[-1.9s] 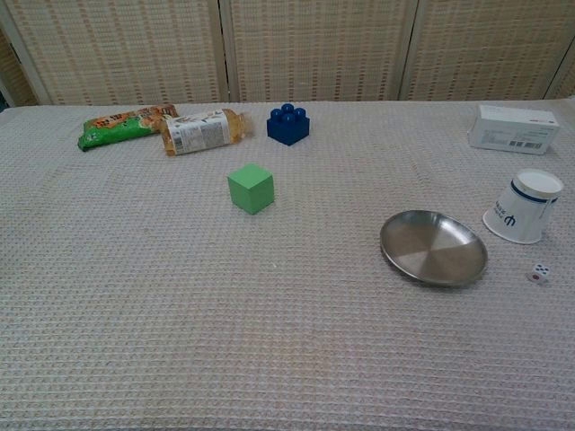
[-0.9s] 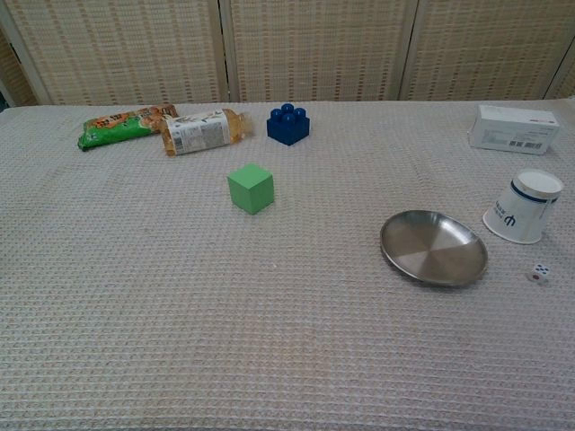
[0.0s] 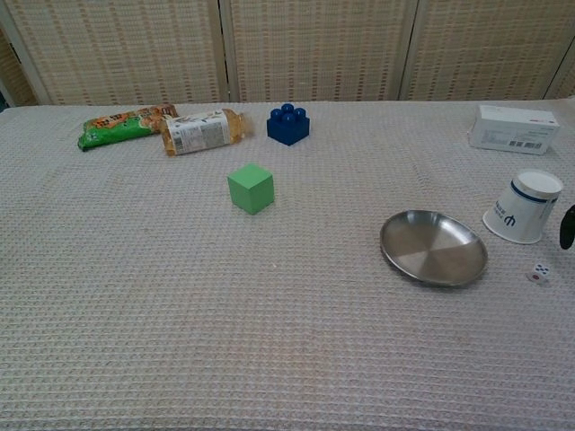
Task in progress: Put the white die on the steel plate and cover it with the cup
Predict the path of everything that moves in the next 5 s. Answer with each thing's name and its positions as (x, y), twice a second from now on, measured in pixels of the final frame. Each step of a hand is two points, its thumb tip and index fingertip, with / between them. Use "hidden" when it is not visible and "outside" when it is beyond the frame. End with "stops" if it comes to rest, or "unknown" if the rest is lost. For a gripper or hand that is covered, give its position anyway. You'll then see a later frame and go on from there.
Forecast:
white die: (539, 273) (539, 273) (539, 273) (539, 273) (539, 273) (539, 273) (538, 273) (539, 272) (507, 256) (464, 241) (443, 237)
black and silver robot hand: (573, 278)/(565, 247) (564, 286)/(552, 260) (556, 284)/(546, 261) (550, 283)/(545, 263) (546, 282)/(550, 267) (546, 281)/(546, 265) (544, 282)/(536, 263) (541, 283)/(534, 263) (508, 267)/(503, 247) (465, 250)/(461, 231) (445, 245)/(440, 228)

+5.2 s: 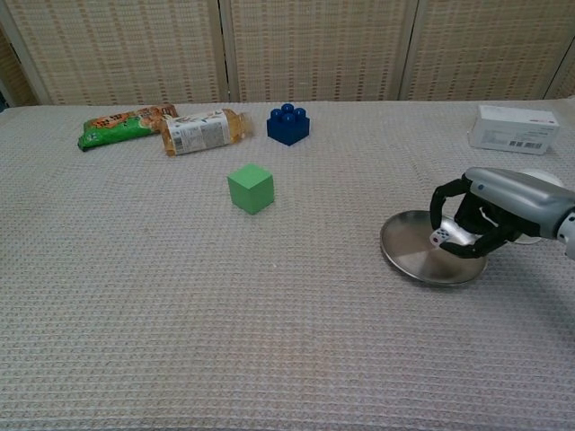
white die: (439, 237) (422, 260) (422, 260) (422, 260) (422, 260) (422, 260) (422, 260) (422, 260) (422, 260) (422, 260) hidden
white paper cup: (523, 207) (523, 207) (523, 207) (523, 208) (522, 208) (522, 208) (522, 207) (522, 204) (507, 202) (465, 217) (438, 236)
black and silver robot hand: (442, 245)/(436, 228) (455, 234)/(438, 206) (500, 192)/(479, 146) (532, 184)/(507, 115) (530, 189)/(504, 132) (532, 198)/(506, 134) (531, 208)/(507, 159) (528, 205)/(512, 168) (513, 202)/(500, 165) (478, 217)/(460, 177) (448, 237)/(430, 198)

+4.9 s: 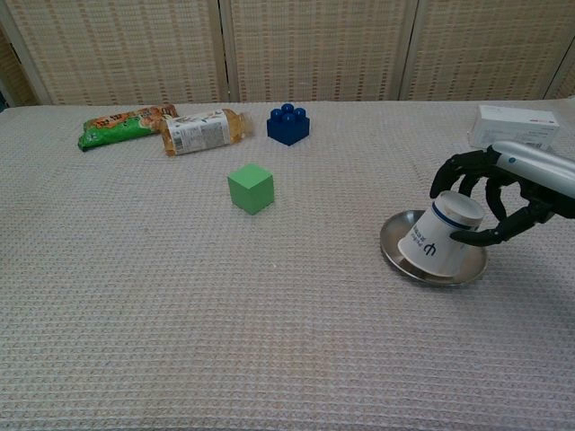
white paper cup: (440, 235) (430, 240) (433, 223) (433, 236) (432, 235) (440, 224) (437, 228) (436, 230) (439, 238) (445, 233) (449, 238)
black and silver robot hand: (452, 235)/(433, 196) (434, 243)/(416, 207) (435, 229)/(420, 192) (433, 241)/(418, 207) (432, 239)/(418, 206) (440, 229)/(427, 194) (438, 233)/(424, 198) (437, 233)/(424, 199) (440, 240)/(425, 207) (444, 240)/(427, 201) (456, 261)/(422, 185)

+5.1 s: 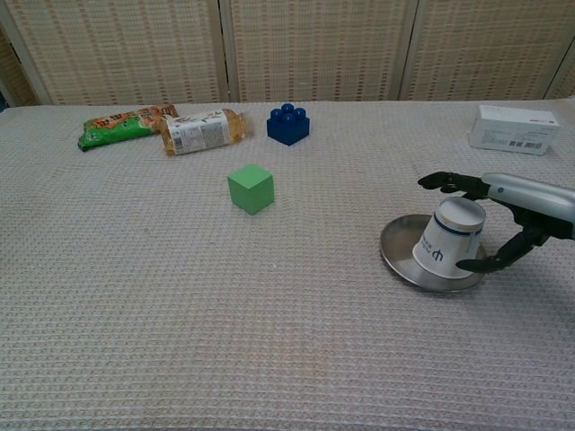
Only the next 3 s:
white paper cup: (450, 239) (450, 239) (450, 239) (453, 232) (512, 198) (545, 200) (539, 229)
black and silver robot hand: (458, 265)/(420, 182) (470, 243)/(433, 156) (461, 245)/(432, 179) (461, 230)/(446, 190) (524, 193)/(512, 151) (564, 193)/(548, 139) (566, 219)/(539, 147)

